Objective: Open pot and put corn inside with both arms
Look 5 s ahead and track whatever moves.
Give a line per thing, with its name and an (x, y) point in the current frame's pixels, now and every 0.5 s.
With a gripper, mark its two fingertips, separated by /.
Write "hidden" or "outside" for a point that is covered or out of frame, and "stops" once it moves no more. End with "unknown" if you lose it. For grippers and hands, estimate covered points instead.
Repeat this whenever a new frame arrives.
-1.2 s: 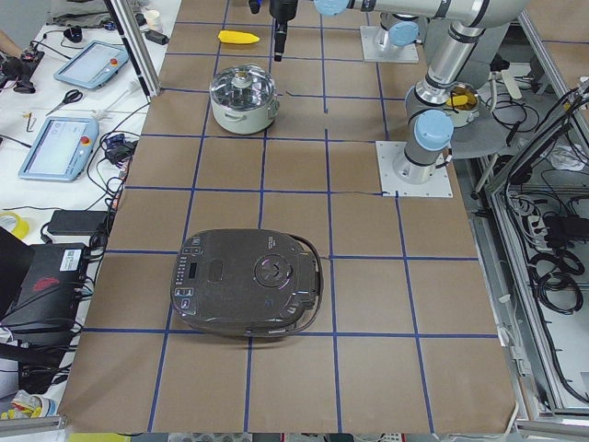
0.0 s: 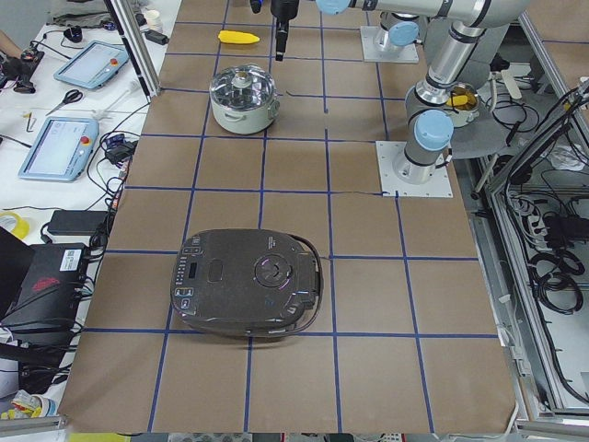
right gripper: (279, 61)/(280, 56) (279, 61)/(280, 56) (279, 61)/(280, 56) (280, 63)/(281, 56) (279, 63)/(280, 56) (277, 63)/(278, 57) (264, 69)/(265, 63) (246, 75)/(247, 68) (232, 78)/(233, 71) (233, 80)/(235, 73) (236, 83)/(238, 77)

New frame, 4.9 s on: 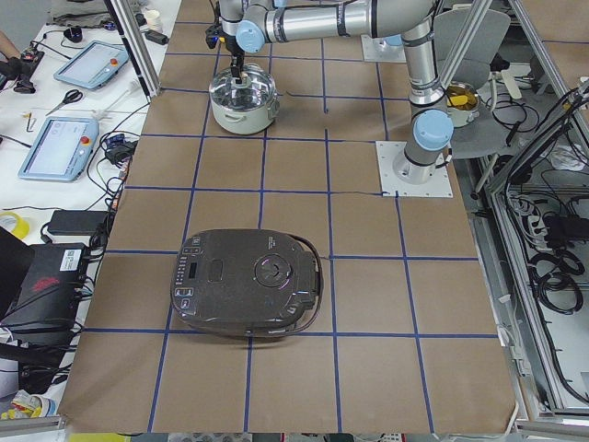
glass pot lid: (242, 87) (239, 95) (236, 104) (238, 125) (246, 164) (248, 173) (250, 181) (251, 189) stops
yellow corn cob: (238, 38) (238, 38) (238, 38) (236, 46) (230, 66) hidden hidden hidden hidden hidden (246, 103)
right gripper: (237, 82)/(238, 75) (234, 90)/(235, 84) (231, 99)/(232, 93) (232, 120)/(233, 114) (240, 159)/(242, 154) (240, 170)/(242, 163) (240, 178)/(243, 172) (240, 185)/(243, 177) (245, 139)/(248, 131) (250, 93)/(253, 85) (258, 64)/(262, 56)
left gripper: (238, 41)/(238, 34) (238, 40)/(238, 34) (238, 40)/(238, 34) (238, 48)/(238, 42) (237, 69)/(237, 63) (238, 70)/(239, 64) (240, 70)/(241, 64) (242, 70)/(243, 64) outside outside outside

